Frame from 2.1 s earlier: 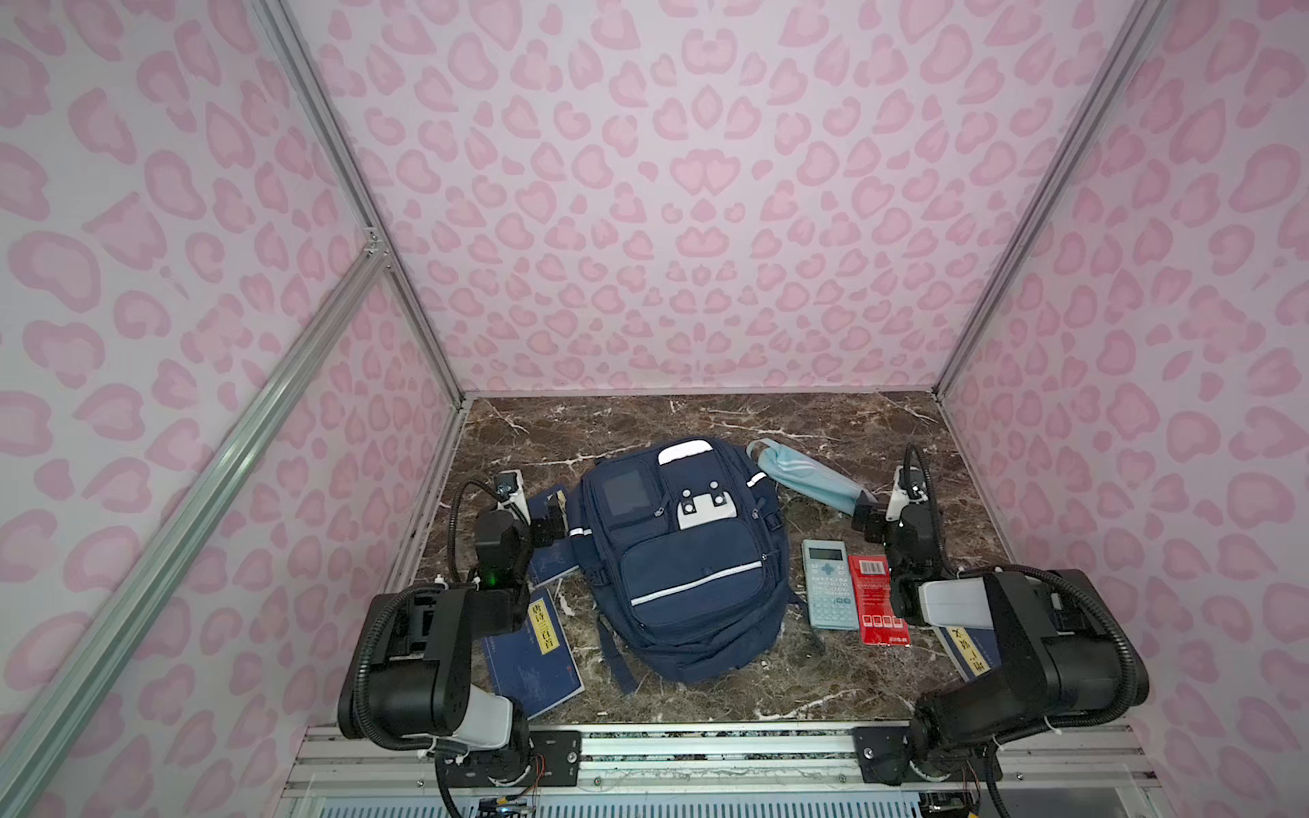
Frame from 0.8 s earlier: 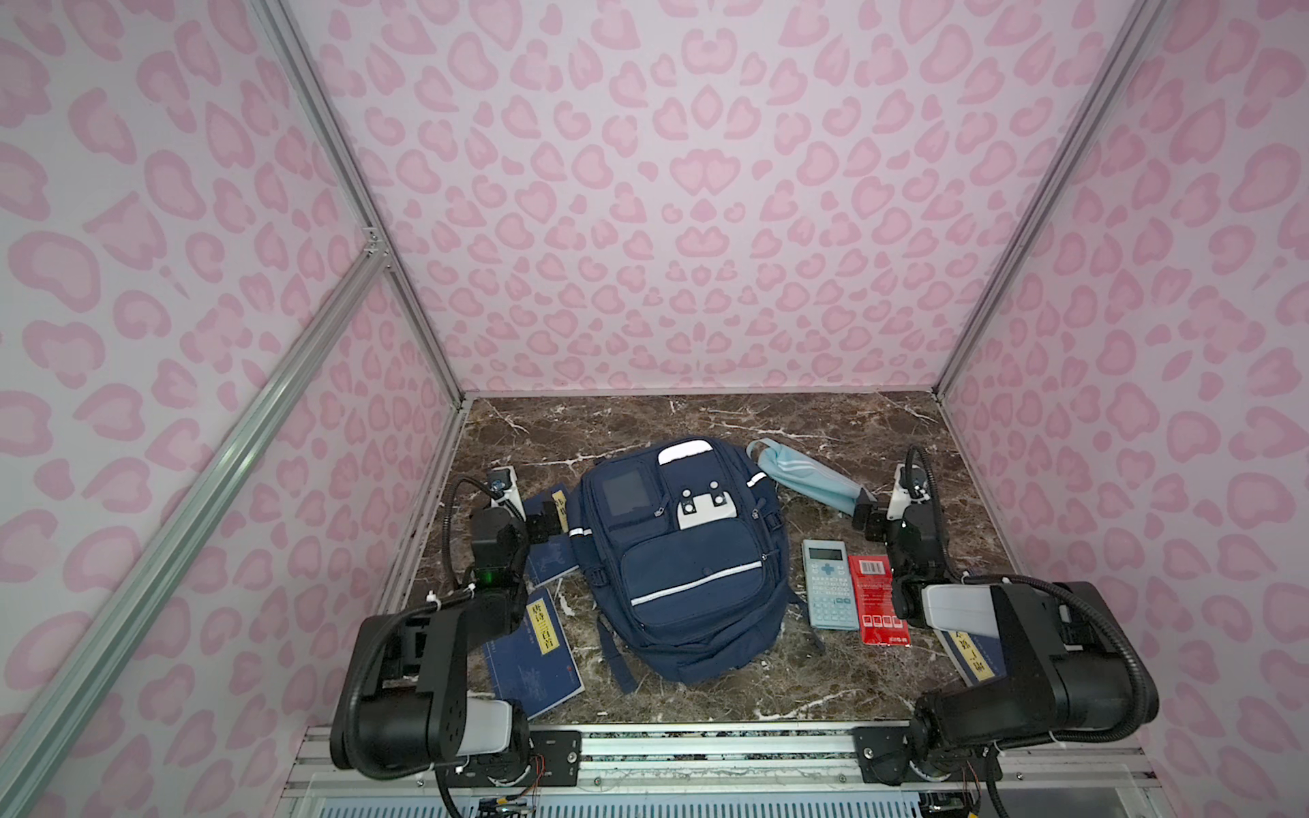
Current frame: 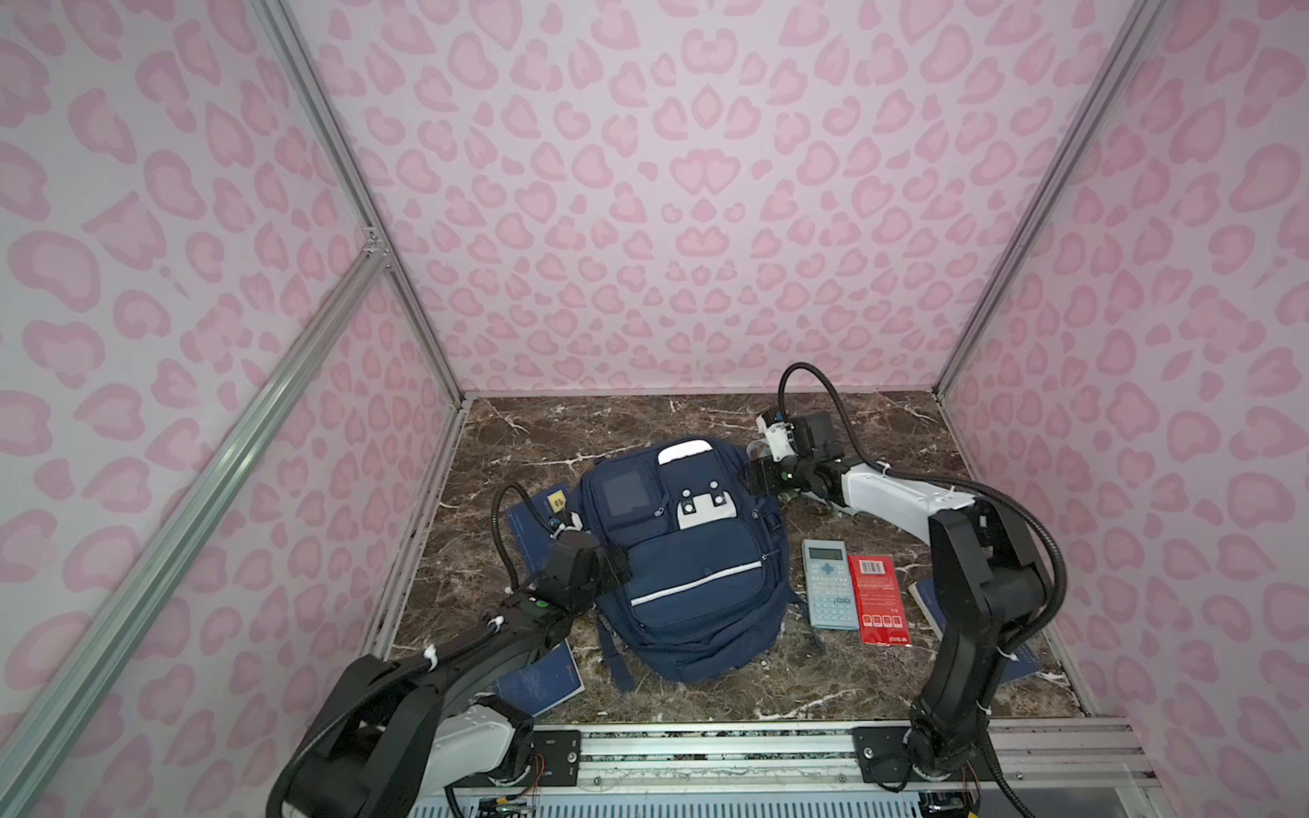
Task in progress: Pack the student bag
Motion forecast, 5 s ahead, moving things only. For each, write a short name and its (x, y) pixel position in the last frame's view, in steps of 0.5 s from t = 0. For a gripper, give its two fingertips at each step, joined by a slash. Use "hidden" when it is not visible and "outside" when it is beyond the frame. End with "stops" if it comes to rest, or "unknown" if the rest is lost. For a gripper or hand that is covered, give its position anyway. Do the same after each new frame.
navy backpack: (683, 556) (708, 539) (708, 521) (696, 515) (699, 515) (712, 507) (722, 494) (711, 490) (708, 489) stops
light blue pencil pouch: (816, 479) (853, 486) (861, 491) (863, 493) (864, 492) (868, 491) (873, 491) (872, 488) stops
left gripper: (618, 550)/(624, 571) (636, 521)/(642, 539) (644, 468)/(648, 485) (640, 455)/(646, 474) (627, 500)/(636, 520) (637, 535)/(644, 555) (649, 489)/(653, 508) (641, 490)/(645, 511) (663, 544)/(669, 571) (661, 554)/(667, 575) (671, 557)/(676, 577)
right gripper: (749, 468)/(751, 489) (781, 472)/(783, 489) (787, 472)/(789, 489) (788, 489)/(790, 504) (799, 475)/(801, 492) (803, 471)/(805, 487) (812, 483)/(814, 500) (792, 509)/(795, 527) (763, 538)/(769, 562) (736, 548)/(742, 569) (732, 540)/(740, 557)

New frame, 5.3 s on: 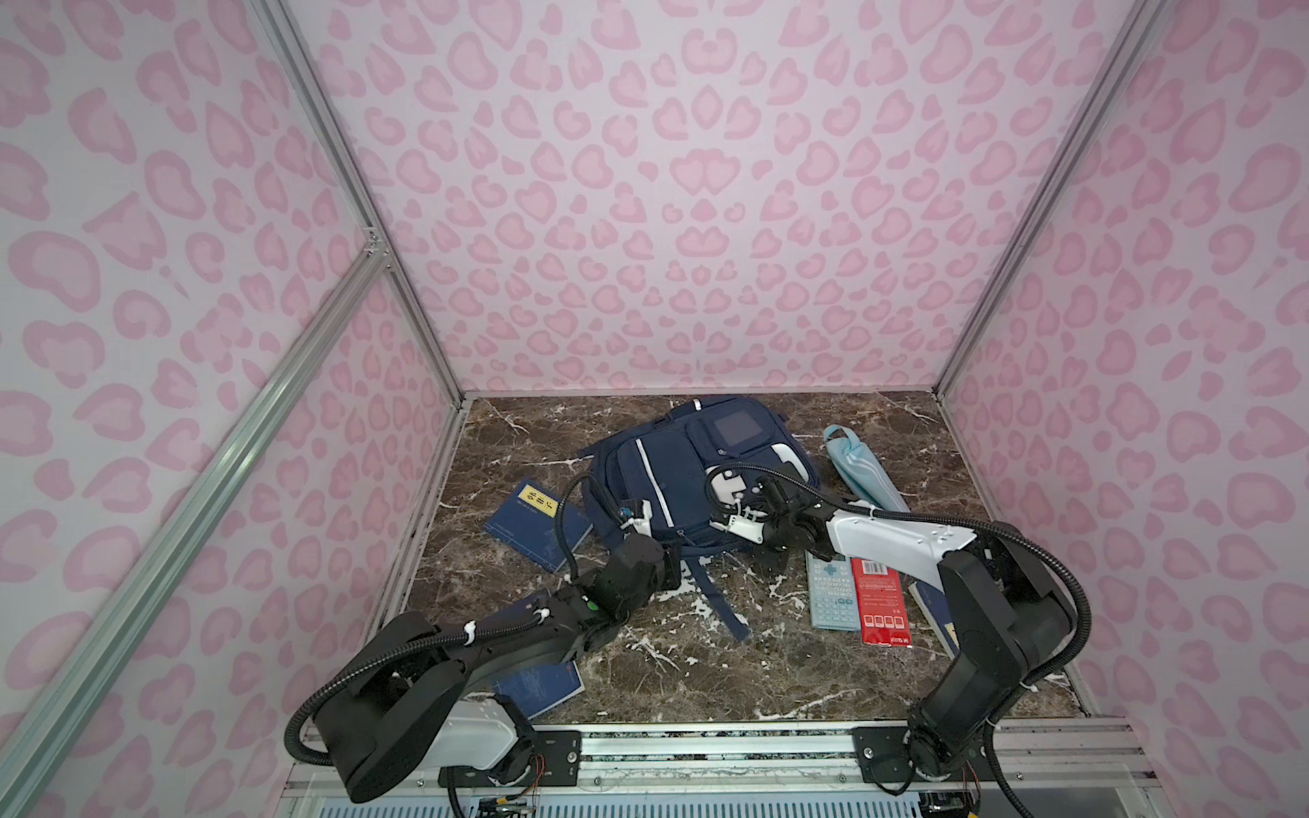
left gripper: (677, 558)/(681, 579) (725, 566)/(731, 581) (736, 566)/(742, 581) (740, 566)/(744, 581) (726, 563)/(732, 578) (711, 568)/(716, 585) (704, 572)/(707, 591) (688, 573)/(690, 593) (651, 576)/(653, 594) (672, 587)/(672, 603) (678, 584)/(678, 600)
right gripper: (730, 536)/(738, 550) (732, 536)/(740, 550) (732, 534)/(740, 548) (732, 534)/(740, 548) (733, 534)/(741, 548) (739, 532)/(746, 547) (738, 543)/(745, 557) (732, 559)/(738, 573) (739, 548)/(746, 562) (741, 536)/(747, 552) (711, 565)/(717, 579)

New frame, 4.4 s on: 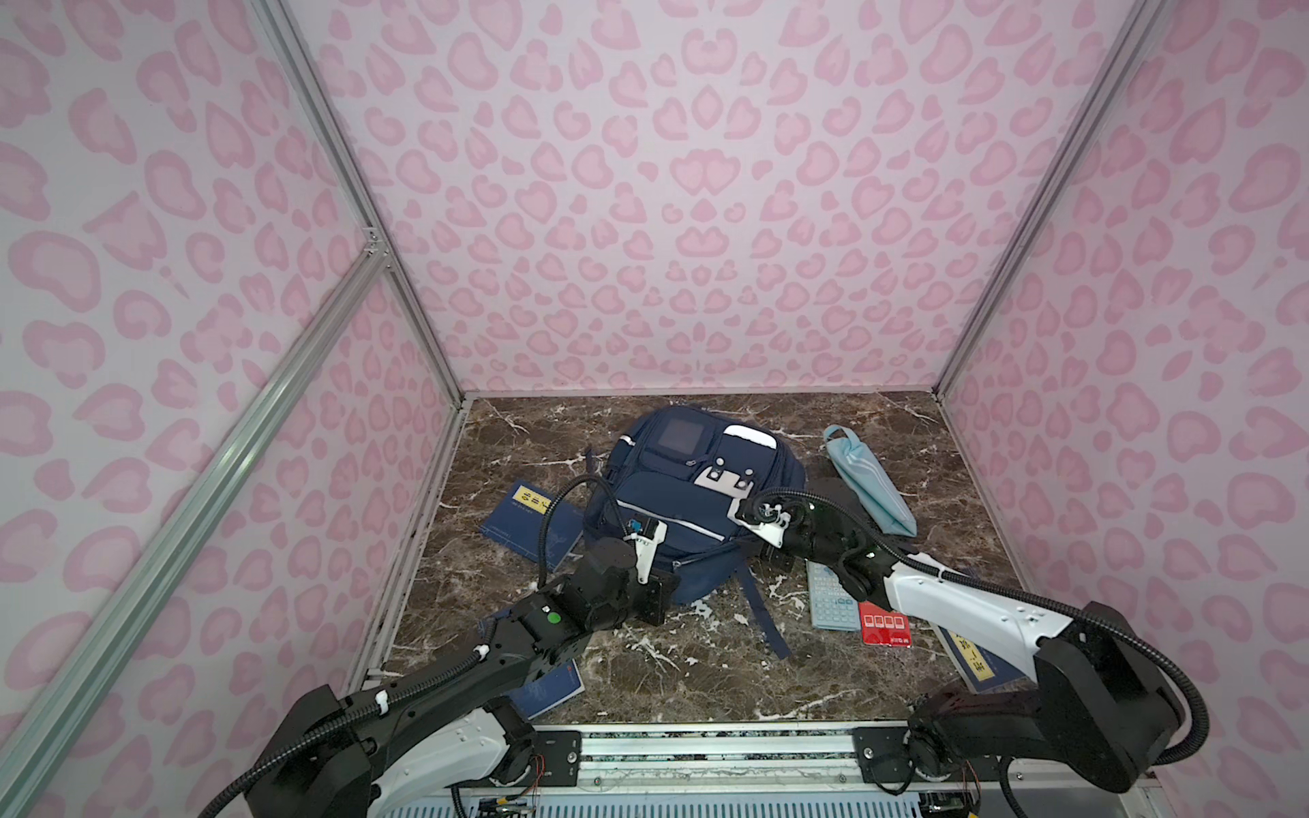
left gripper: (671, 587)/(671, 603) (681, 585)/(681, 601) (659, 576)/(659, 592) (660, 571)/(660, 588) (676, 573)/(676, 590) (654, 566)/(655, 583) (645, 560)/(647, 576) (658, 562)/(660, 579) (644, 537)/(647, 553) (629, 510)/(633, 528) (594, 525)/(601, 549)
right gripper: (747, 532)/(753, 548) (708, 566)/(714, 581) (736, 552)/(741, 568) (737, 556)/(742, 572) (711, 574)/(717, 588) (719, 573)/(725, 587) (731, 572)/(738, 586) (713, 569)/(720, 584) (698, 564)/(706, 578) (685, 553)/(693, 569) (674, 539)/(685, 560)

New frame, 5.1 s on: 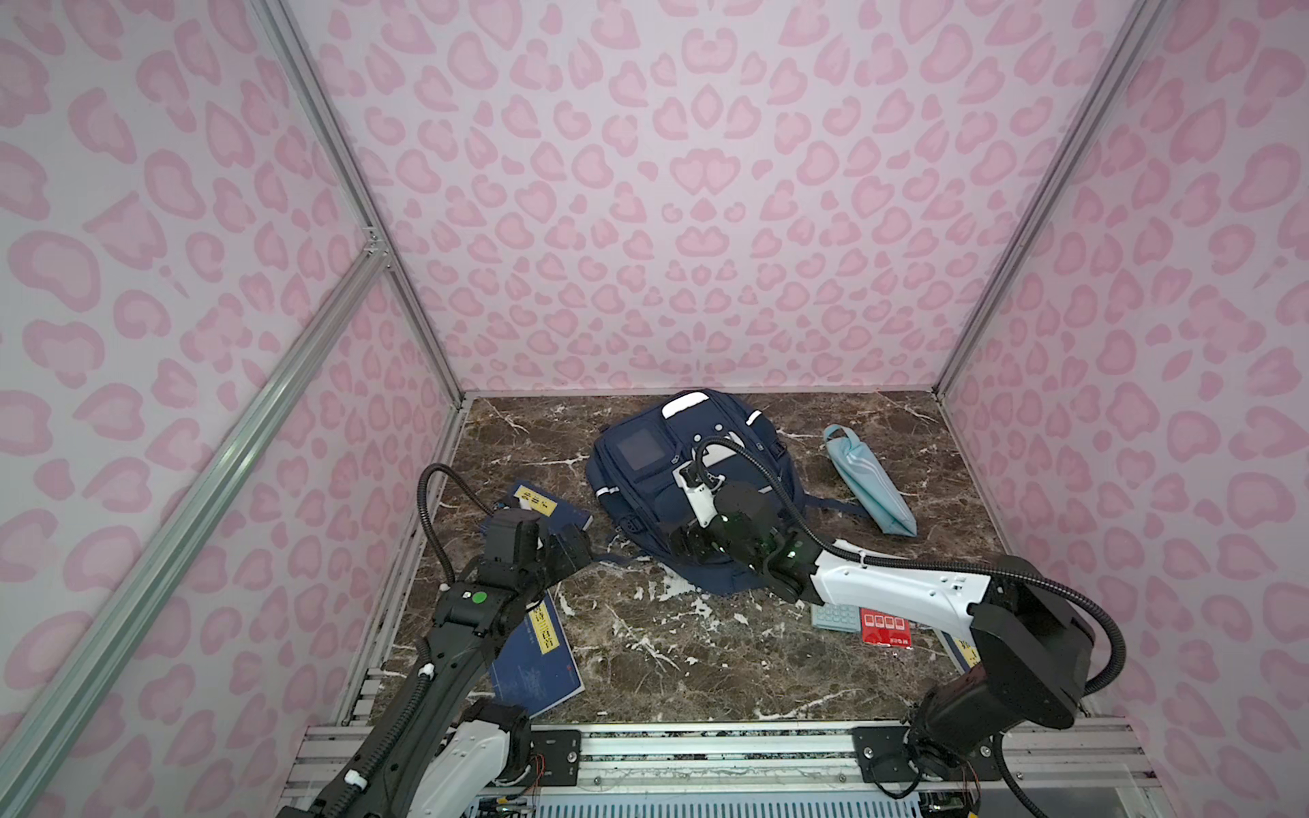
blue book with yellow label: (530, 654) (530, 654) (536, 652) (551, 642) (580, 613) (630, 562) (645, 559) (661, 552) (708, 524) (792, 514) (837, 527)
left gripper: (583, 532)/(591, 558) (532, 591)/(536, 613) (524, 603)/(526, 628) (538, 596)/(540, 618) (559, 581)/(563, 604) (603, 558)/(604, 592) (639, 551)/(617, 593) (661, 542)/(629, 585) (667, 524)/(652, 562) (709, 529)/(701, 563) (748, 522)/(733, 562)
right gripper: (673, 536)/(685, 558) (591, 607)/(618, 636) (558, 624)/(583, 646) (572, 606)/(587, 624) (600, 577)/(606, 591) (650, 536)/(652, 545) (667, 543)/(669, 551) (675, 535)/(677, 543) (722, 510)/(724, 518) (804, 505)/(806, 513) (849, 520)/(851, 528)

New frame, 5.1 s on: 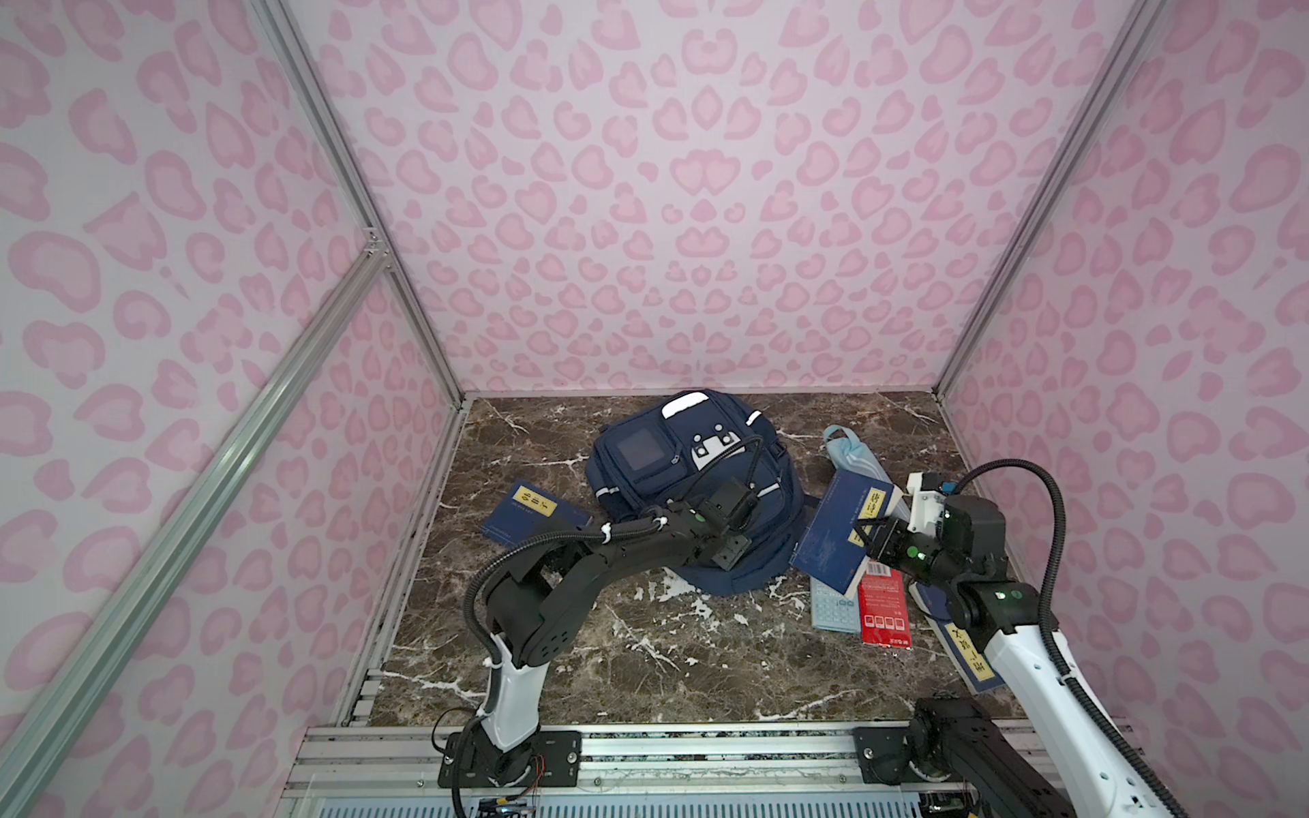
blue book with yellow label: (843, 530) (812, 548) (763, 519) hidden hidden hidden hidden hidden hidden hidden hidden
left gripper: (755, 519)/(738, 560) (732, 493)/(726, 509) (722, 474)/(716, 487) (718, 472)/(712, 487) (716, 472)/(710, 487) (716, 474)/(710, 491) (648, 486)/(648, 506) (581, 497)/(587, 521) (543, 529)/(541, 557) (532, 536)/(528, 560) (535, 539)/(531, 563)
right gripper: (855, 524)/(857, 532) (826, 542)/(828, 550) (779, 513)/(781, 521) (749, 505)/(751, 513) (744, 499)/(747, 515) (763, 491)/(751, 515) (728, 489)/(726, 513) (693, 487)/(701, 511) (591, 474)/(602, 498) (559, 498)/(573, 520) (563, 514)/(575, 537)

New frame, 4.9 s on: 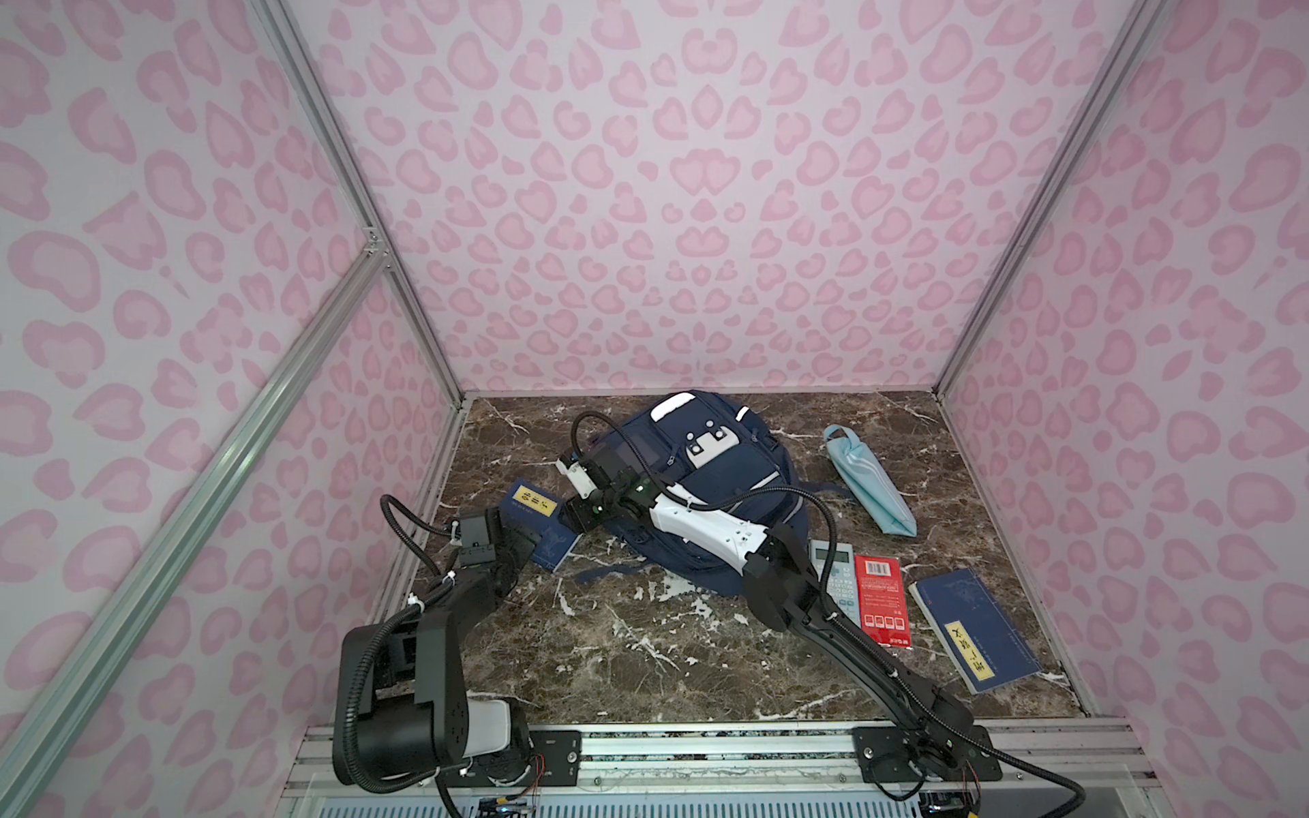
blue book with yellow label: (534, 526) (534, 531) (534, 536) (534, 538) (541, 546) (558, 567) (567, 582) (573, 591) (571, 591) (573, 591) (614, 555)
left gripper: (534, 536)/(530, 560) (540, 550)/(537, 575) (546, 564)/(544, 589) (535, 554)/(533, 579) (534, 551)/(531, 576) (550, 568)/(546, 592) (550, 575)/(548, 598) (550, 579)/(548, 601) (550, 579)/(548, 601) (554, 579)/(550, 601) (592, 550)/(583, 582)
right gripper: (560, 509)/(573, 532) (572, 534)/(584, 556) (583, 558)/(595, 581) (566, 535)/(580, 558) (562, 534)/(576, 555) (578, 565)/(590, 584) (586, 570)/(597, 587) (593, 569)/(603, 585) (591, 571)/(601, 587) (595, 566)/(603, 581) (628, 537)/(632, 548)

